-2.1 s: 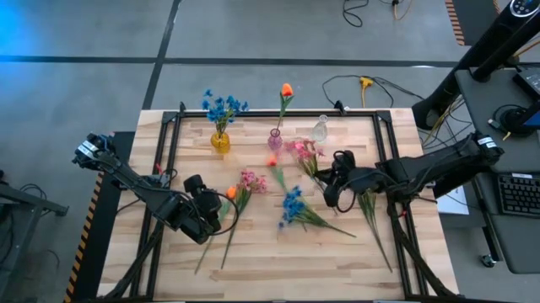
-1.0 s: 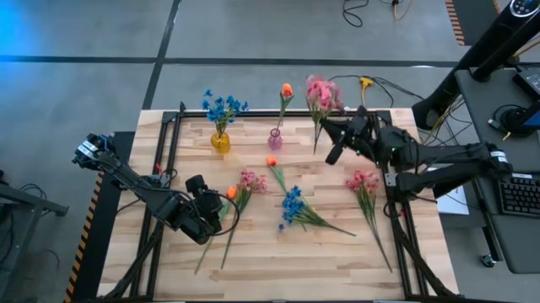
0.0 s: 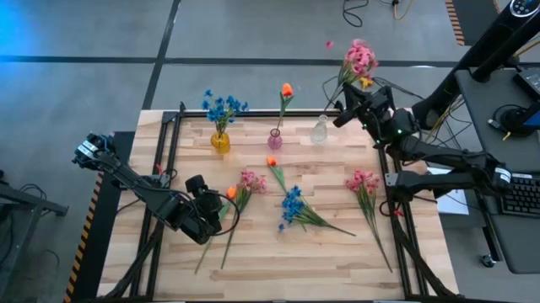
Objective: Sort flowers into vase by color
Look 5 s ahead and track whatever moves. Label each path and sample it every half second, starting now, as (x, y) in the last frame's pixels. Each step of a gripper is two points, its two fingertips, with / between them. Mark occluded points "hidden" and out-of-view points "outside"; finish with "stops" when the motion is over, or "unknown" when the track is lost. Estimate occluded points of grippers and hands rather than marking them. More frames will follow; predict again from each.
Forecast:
pink flower bunch with a stray bud: (354, 67) (348, 69) (344, 71) (343, 73) (342, 74) (342, 76) (338, 83) (335, 93) (337, 95) (340, 95) (342, 95)
robot's right gripper: (344, 83)/(344, 83) (338, 85)/(338, 85) (337, 86)/(337, 86) (336, 88)/(336, 88) (336, 89)/(336, 89) (336, 90)/(336, 90) (333, 93)/(337, 90) (333, 97)/(341, 92) (332, 101)/(343, 95) (333, 109)/(347, 101) (343, 116)/(358, 109)

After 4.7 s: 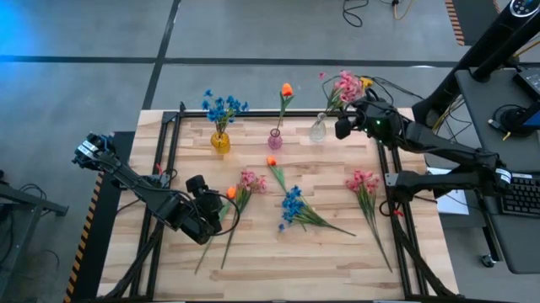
orange tulip: (219, 221) (219, 221) (219, 221) (219, 221) (219, 221) (219, 221) (220, 222) (226, 221) (235, 213) (244, 204) (252, 206)
pink flower bunch: (243, 201) (243, 201) (243, 201) (243, 201) (243, 201) (243, 201) (246, 203) (257, 211) stops
robot's left gripper: (219, 192)/(223, 205) (221, 194)/(225, 206) (220, 207)/(225, 219) (215, 215)/(221, 225) (214, 215)/(222, 224) (215, 220)/(222, 228) (218, 224)/(221, 227) (219, 225)/(219, 225) (220, 217)/(220, 217) (237, 204)/(237, 204) (254, 217)/(254, 217)
robot's right gripper: (336, 111)/(350, 104) (345, 125)/(359, 119) (343, 156)/(355, 149) (342, 176)/(351, 167) (336, 179)/(344, 170) (335, 179)/(343, 170) (334, 178)/(343, 169) (334, 178)/(342, 169) (334, 176)/(342, 168) (321, 183)/(326, 172) (303, 202)/(304, 187)

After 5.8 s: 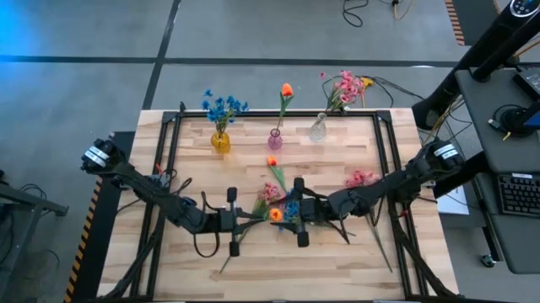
orange tulip: (264, 215) (266, 213) (268, 212) (270, 211) (275, 170) (279, 128) (279, 106) (279, 99) (281, 95) (279, 97) (275, 100)
robot's left gripper: (265, 219)/(265, 219) (269, 218)/(269, 219) (269, 218)/(269, 218) (267, 210)/(269, 216) (258, 200)/(261, 214) (239, 189)/(242, 200) (233, 185)/(237, 195) stops
robot's right gripper: (271, 222)/(270, 205) (269, 220)/(268, 207) (269, 215)/(268, 212) (269, 213)/(269, 212) (279, 166)/(279, 165) (284, 117)/(284, 116) (275, 108)/(275, 108) (278, 100)/(278, 100) (279, 96)/(279, 96) (275, 101)/(275, 100) (271, 104)/(272, 104)

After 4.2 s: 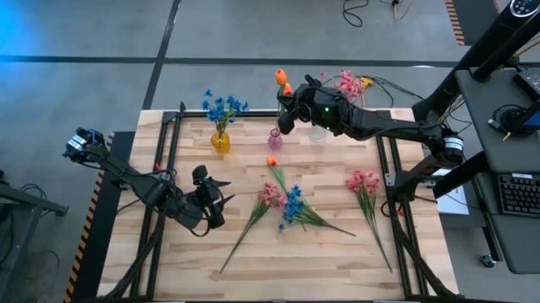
orange tulip: (281, 94) (277, 98) (273, 102) (271, 104) (266, 108) stops
robot's left gripper: (231, 183)/(234, 194) (231, 183)/(234, 194) (231, 183)/(234, 193) (231, 183)/(234, 193) (231, 183)/(234, 194) (231, 183)/(234, 194) (231, 183)/(235, 194) (227, 182)/(231, 192) (223, 190)/(227, 200) (221, 199)/(224, 209) (222, 191)/(226, 200)
robot's right gripper: (278, 97)/(279, 97) (273, 102)/(273, 102) (271, 105)/(271, 105) (270, 107)/(272, 104) (270, 108)/(273, 104) (276, 120)/(279, 115) (291, 149)/(294, 144) (307, 163)/(312, 156) (319, 199)/(322, 191) (321, 222)/(323, 210) (320, 229)/(322, 216)

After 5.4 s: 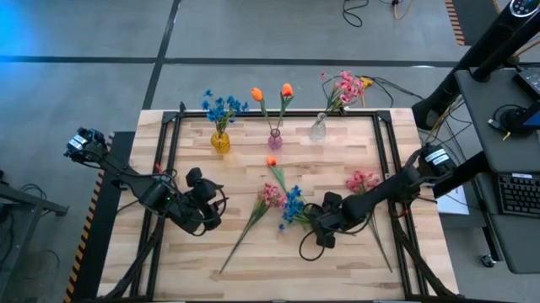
blue flower bunch: (305, 213) (306, 210) (307, 206) (295, 204) (281, 209) (264, 223) (255, 224) (251, 217) (242, 202) (233, 187) (220, 151)
robot's left gripper: (224, 187)/(228, 197) (224, 184)/(228, 194) (226, 185)/(230, 194) (240, 196)/(244, 206) (261, 205)/(265, 220) (269, 211)/(272, 228) (271, 214)/(273, 226) (270, 212)/(271, 213) (258, 189)/(259, 190) (246, 170)/(247, 171) (233, 149)/(233, 150)
robot's right gripper: (317, 228)/(319, 217) (317, 222)/(317, 219) (323, 215)/(323, 215) (320, 204)/(320, 204) (288, 214)/(288, 214) (271, 224)/(270, 224) (264, 225)/(264, 224) (266, 225)/(264, 215) (277, 210)/(276, 196) (282, 209)/(282, 195) (283, 206)/(283, 192)

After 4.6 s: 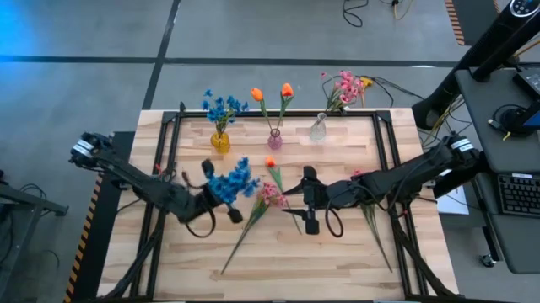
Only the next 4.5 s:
blue flower bunch: (231, 184) (217, 142) (201, 127) (202, 121) (205, 120) (207, 118) (208, 115) (209, 115) stops
robot's left gripper: (250, 175)/(250, 175) (230, 143)/(230, 143) (215, 130)/(215, 130) (214, 121)/(215, 121) (217, 120)/(218, 120) (218, 119)/(218, 120) (216, 117)/(217, 117) (218, 117)/(218, 118) stops

